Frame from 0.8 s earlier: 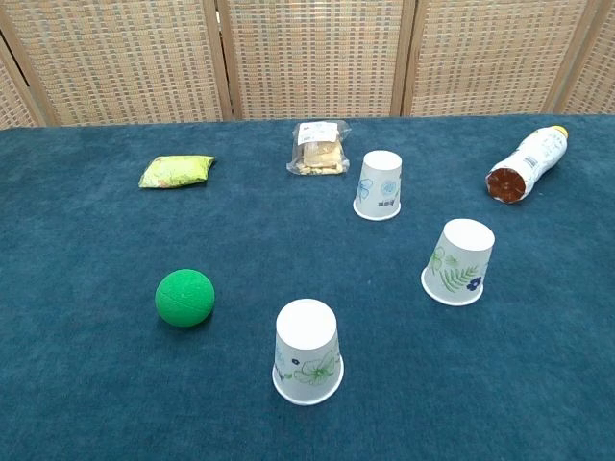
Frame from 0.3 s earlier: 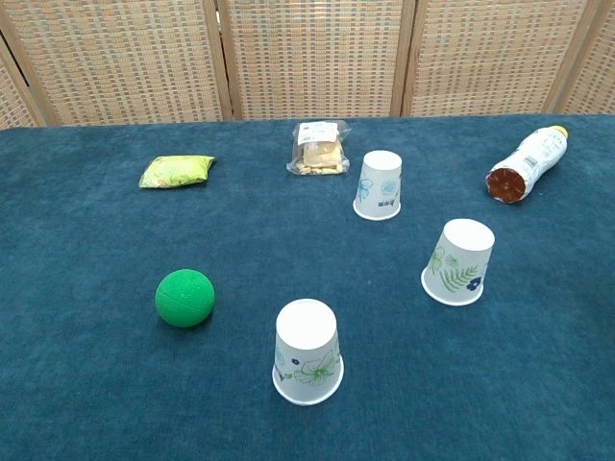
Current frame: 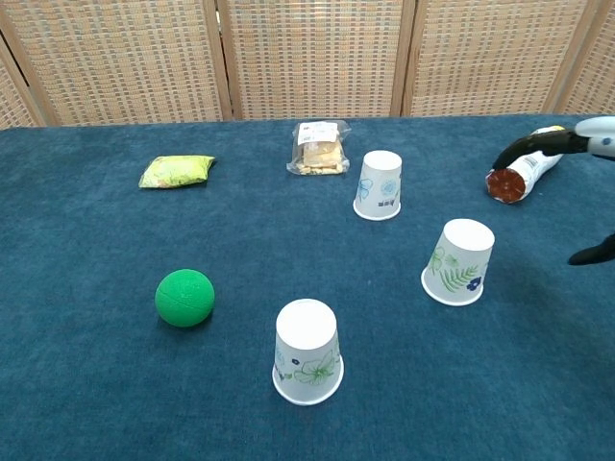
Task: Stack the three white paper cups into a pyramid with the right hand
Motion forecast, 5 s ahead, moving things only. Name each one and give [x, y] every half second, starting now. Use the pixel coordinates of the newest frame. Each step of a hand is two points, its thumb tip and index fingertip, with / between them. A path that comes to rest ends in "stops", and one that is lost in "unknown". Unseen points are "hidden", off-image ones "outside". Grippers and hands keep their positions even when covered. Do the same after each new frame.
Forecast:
white paper cup with green fern print: [458, 262] [458, 262] [459, 262] [444, 303] [408, 341] [386, 355] stops
right robot hand: [570, 261]/[494, 168] [481, 276]/[429, 210] [473, 271]/[438, 227] [459, 313]/[421, 274] [425, 354]/[381, 314] [424, 376]/[340, 302] [438, 253]/[345, 149] [410, 176]/[358, 98] [389, 188]/[360, 133] [395, 193]/[374, 151] [387, 190]/[377, 155]

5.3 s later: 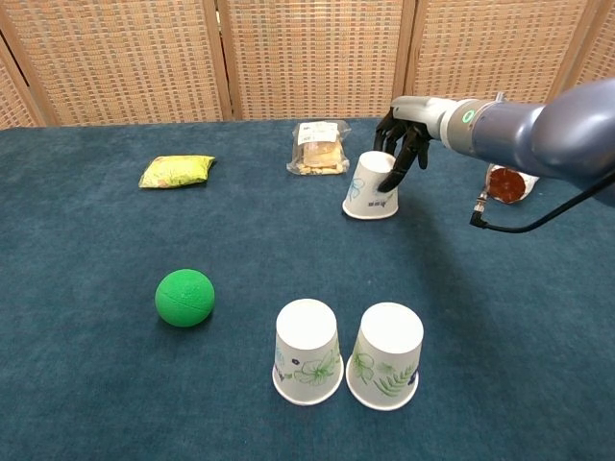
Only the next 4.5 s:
white paper cup with blue flower print: [373, 186] [361, 181] [384, 210] [402, 261] [392, 290] [371, 293] [360, 294] stops
right robot hand: [380, 189]/[376, 157] [371, 184]/[367, 150] [403, 214]/[383, 166] [429, 269]/[397, 211] [418, 300]/[384, 239] [397, 302]/[362, 242] [386, 304]/[341, 233] [400, 289]/[312, 175] [452, 225]/[356, 107] outside

